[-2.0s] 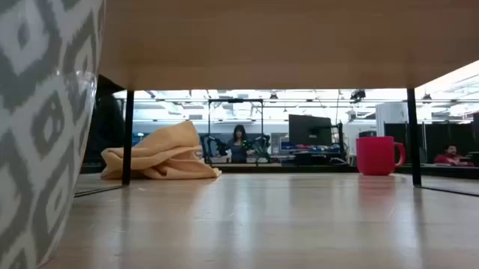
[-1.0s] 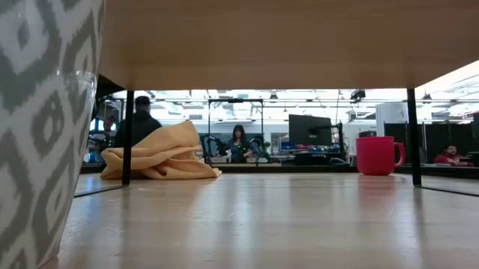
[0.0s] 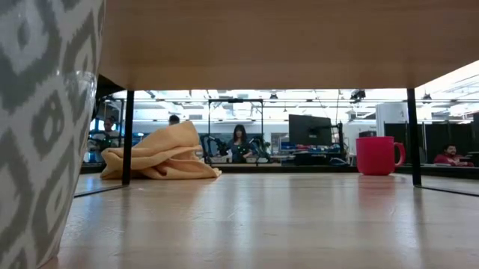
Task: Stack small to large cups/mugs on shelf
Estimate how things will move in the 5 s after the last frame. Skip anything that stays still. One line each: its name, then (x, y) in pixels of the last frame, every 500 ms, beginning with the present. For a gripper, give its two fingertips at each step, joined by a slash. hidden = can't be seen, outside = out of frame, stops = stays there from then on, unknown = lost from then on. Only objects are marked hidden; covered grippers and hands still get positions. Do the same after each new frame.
right gripper: outside outside outside outside outside (368, 99)/(386, 100) (372, 114)/(394, 113) (381, 129)/(403, 126) (386, 143)/(407, 142) (388, 146)/(400, 146) (392, 146)/(397, 145)

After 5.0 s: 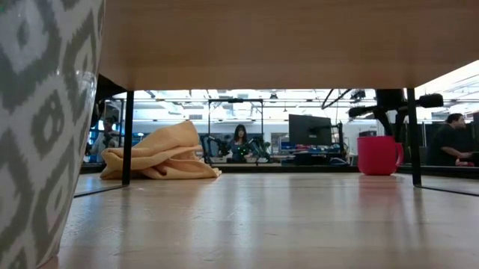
red mug: (379, 155) (353, 102) hidden hidden hidden hidden hidden hidden hidden hidden hidden
right gripper: (392, 146)/(397, 145) (360, 91)/(364, 91) outside outside outside outside outside outside outside outside outside

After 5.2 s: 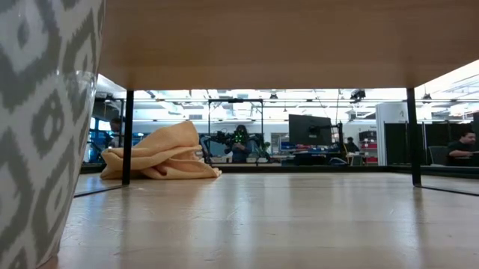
grey and white patterned mug: (42, 126) (42, 126) (42, 126) (42, 126) (42, 126) (42, 126) (42, 126) (43, 126) (38, 123) (27, 118) (18, 114)

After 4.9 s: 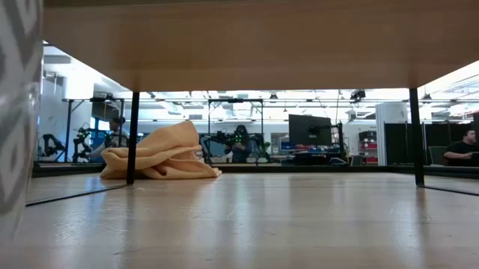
grey and white patterned mug: (17, 114) (22, 114) (19, 40) hidden hidden hidden hidden hidden hidden hidden hidden

